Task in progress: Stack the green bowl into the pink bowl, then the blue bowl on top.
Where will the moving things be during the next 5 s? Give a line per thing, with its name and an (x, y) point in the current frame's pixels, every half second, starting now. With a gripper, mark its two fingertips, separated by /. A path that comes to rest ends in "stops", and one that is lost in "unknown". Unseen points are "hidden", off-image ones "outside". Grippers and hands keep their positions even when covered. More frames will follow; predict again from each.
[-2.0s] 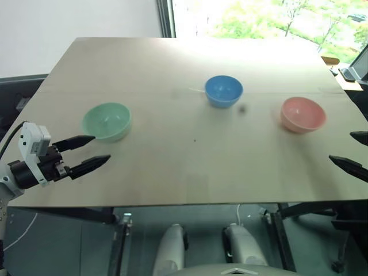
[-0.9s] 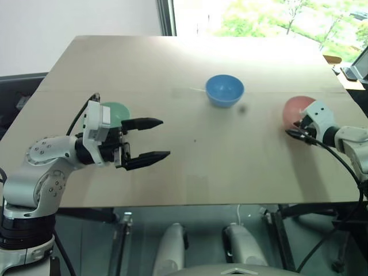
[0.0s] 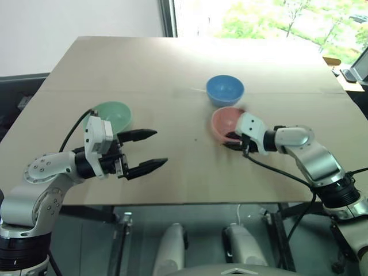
green bowl: (108, 121) (109, 121) (109, 120) (107, 121) (99, 114) (103, 113) (108, 109) (109, 110) (110, 113) (164, 98) (231, 91)
left gripper: (158, 132)/(168, 159) (129, 112)/(152, 133) (116, 114)/(139, 135) (107, 121)/(130, 142) (105, 126)/(110, 131) (108, 125)/(112, 130) (112, 122)/(116, 126) (112, 123)/(116, 128) (114, 125)/(118, 130) (171, 120)/(174, 124) (222, 113)/(224, 118)
right gripper: (225, 135)/(223, 144) (224, 109)/(213, 135) (227, 105)/(217, 134) (228, 98)/(219, 130) (228, 98)/(217, 131) (229, 100)/(219, 132) (228, 101)/(219, 134) (229, 103)/(219, 135) (227, 103)/(217, 136) (239, 112)/(228, 141) (269, 122)/(249, 146)

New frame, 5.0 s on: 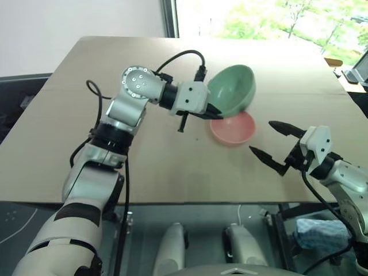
green bowl: (231, 91) (242, 133) (238, 128) stops
left gripper: (222, 113)/(224, 118) (229, 110)/(216, 139) (189, 107)/(194, 136) (198, 77)/(197, 105) (210, 84)/(205, 108) (219, 87)/(211, 109) (221, 96)/(216, 107) (221, 98)/(218, 104) (223, 96)/(219, 104) (227, 97)/(224, 106) (228, 99)/(226, 106)
right gripper: (269, 122)/(249, 146) (271, 125)/(250, 149) (255, 114)/(239, 140) (259, 107)/(240, 130) (265, 103)/(243, 126) (268, 101)/(245, 123) (269, 99)/(245, 121) (268, 99)/(243, 121) (267, 100)/(243, 121) stops

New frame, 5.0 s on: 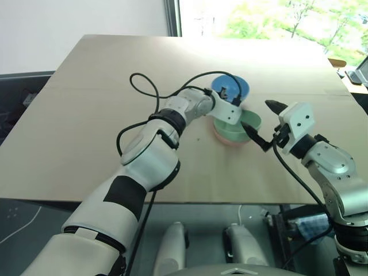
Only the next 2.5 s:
blue bowl: (230, 91) (228, 79) (223, 72) (229, 81) (235, 95) (235, 114)
left gripper: (228, 99)/(226, 106) (222, 97)/(221, 100) (215, 91)/(215, 95) (216, 100)/(216, 104) (219, 102)/(217, 110) (218, 92)/(213, 110)
right gripper: (265, 101)/(240, 121) (267, 102)/(243, 122) (271, 102)/(247, 123) (301, 121)/(275, 144) (316, 133)/(290, 159) (315, 134)/(289, 160)

